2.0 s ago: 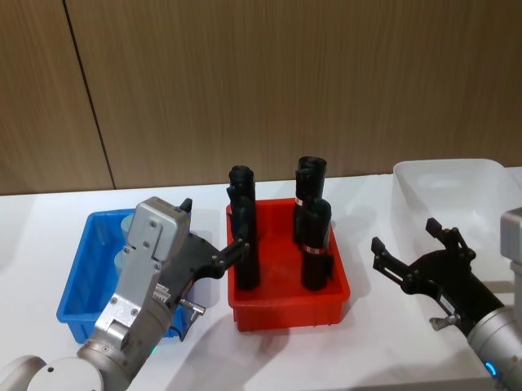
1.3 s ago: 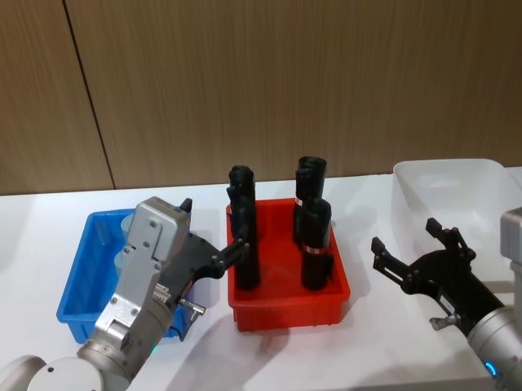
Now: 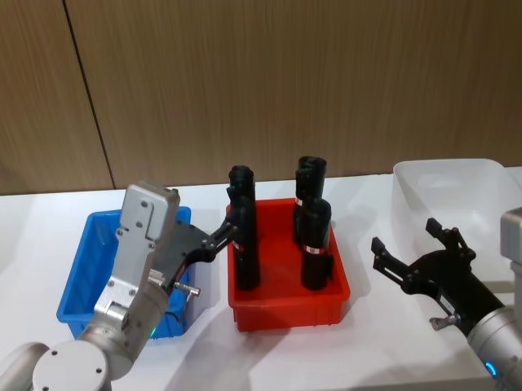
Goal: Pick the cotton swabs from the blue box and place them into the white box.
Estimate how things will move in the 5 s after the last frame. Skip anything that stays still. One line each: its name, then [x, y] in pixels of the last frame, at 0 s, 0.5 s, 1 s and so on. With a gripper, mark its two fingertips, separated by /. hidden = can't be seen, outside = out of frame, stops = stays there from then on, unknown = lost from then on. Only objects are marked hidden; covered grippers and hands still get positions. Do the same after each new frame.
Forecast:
cotton swab jar with light blue lid: hidden hidden [134, 275] [134, 275] [134, 275] [134, 275] [134, 275] [142, 259] [153, 237] [172, 216] [214, 190]
robot's left gripper: [174, 199]/[228, 218] [158, 205]/[210, 220] [136, 222]/[185, 232] [115, 241]/[163, 246] [104, 254]/[152, 255] [103, 257]/[150, 259] [110, 258]/[153, 260] [120, 254]/[151, 256] [127, 230]/[158, 233] [156, 192]/[186, 199] [202, 164]/[232, 175]

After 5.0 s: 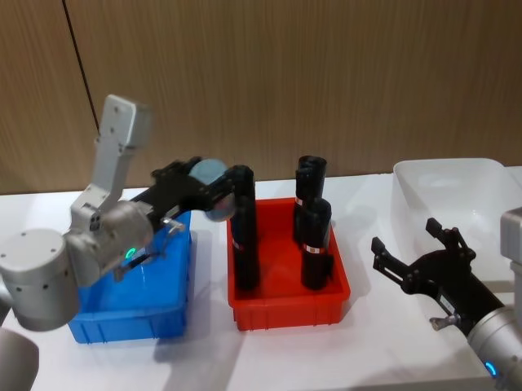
cotton swab jar with light blue lid: [214, 190] [273, 172] [324, 160] [340, 157] [347, 156] stops
robot's left gripper: [202, 164]/[232, 175] [268, 141]/[296, 156] [317, 128]/[344, 146] [334, 125]/[361, 143] [339, 123]/[366, 142] stops
robot's right gripper: [375, 241]/[428, 222] [375, 241]/[427, 222] [375, 241]/[428, 222] [374, 239]/[426, 220] [365, 227]/[417, 202] [350, 209]/[402, 180] [338, 199]/[388, 168] [329, 191]/[378, 160] [322, 185]/[371, 154] [323, 178]/[368, 150] [329, 170]/[360, 152]

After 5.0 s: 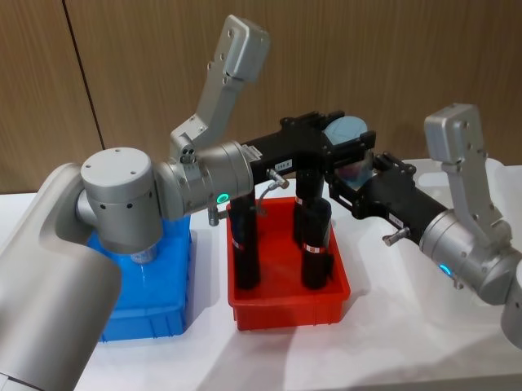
cotton swab jar with light blue lid: [350, 154] [355, 150] [356, 151] [384, 162] [420, 172] [448, 197] [464, 255] [491, 275] stops
robot's left gripper: [340, 123]/[368, 141] [335, 120]/[373, 146] [333, 119]/[374, 147] [333, 119]/[374, 147] [333, 119]/[374, 147] [333, 119]/[374, 147] [333, 119]/[374, 147] [333, 119]/[374, 147] [333, 119]/[374, 147] [333, 119]/[374, 147] [311, 133]/[353, 161]
robot's right gripper: [329, 170]/[360, 152] [332, 166]/[363, 148] [333, 166]/[365, 149] [358, 179]/[389, 164] [399, 185]/[431, 174] [429, 205]/[459, 197] [438, 220]/[478, 212] [442, 210]/[487, 201] [444, 192]/[491, 182] [444, 186]/[492, 175] [434, 194]/[482, 182]

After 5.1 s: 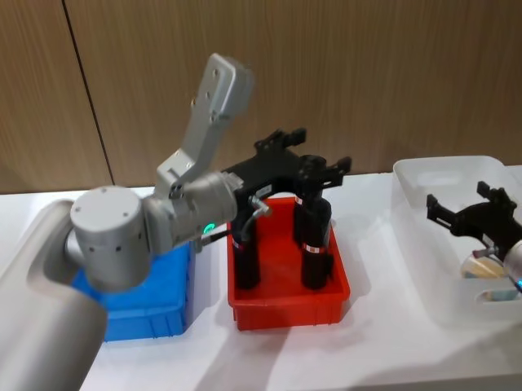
robot's left gripper: [299, 139]/[342, 167] [258, 164]/[304, 192] [222, 187]/[271, 213] [190, 206]/[243, 231] stops
robot's right gripper: [428, 199]/[476, 186] [404, 217]/[454, 201] [382, 235]/[433, 216] [375, 240]/[428, 222] [375, 240]/[428, 221] [362, 240]/[412, 222] [339, 236]/[383, 219] [321, 228]/[362, 212] [315, 222]/[353, 207] [310, 219]/[348, 204] [305, 218]/[342, 204]

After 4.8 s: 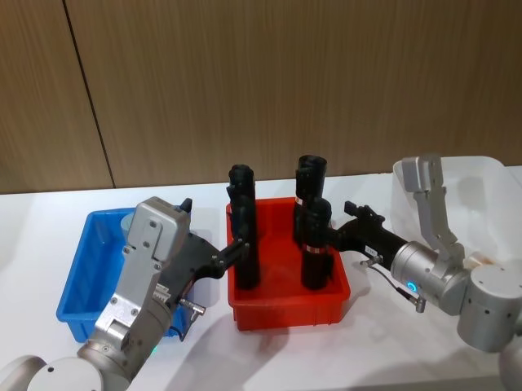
black garbage bag roll with red label: [316, 244] [316, 244] [316, 244] [315, 240] [314, 226] [334, 190] [387, 154] [453, 146] [489, 176] [445, 218] [449, 231]
robot's right gripper: [308, 219]/[345, 204] [302, 219]/[338, 204] [298, 218]/[329, 205] [303, 214]/[319, 206] [304, 197]/[318, 190] [324, 160]/[338, 154] [379, 123]/[396, 118] [445, 113]/[464, 109] [481, 141]/[500, 139] [478, 157]/[515, 154] [475, 160]/outside

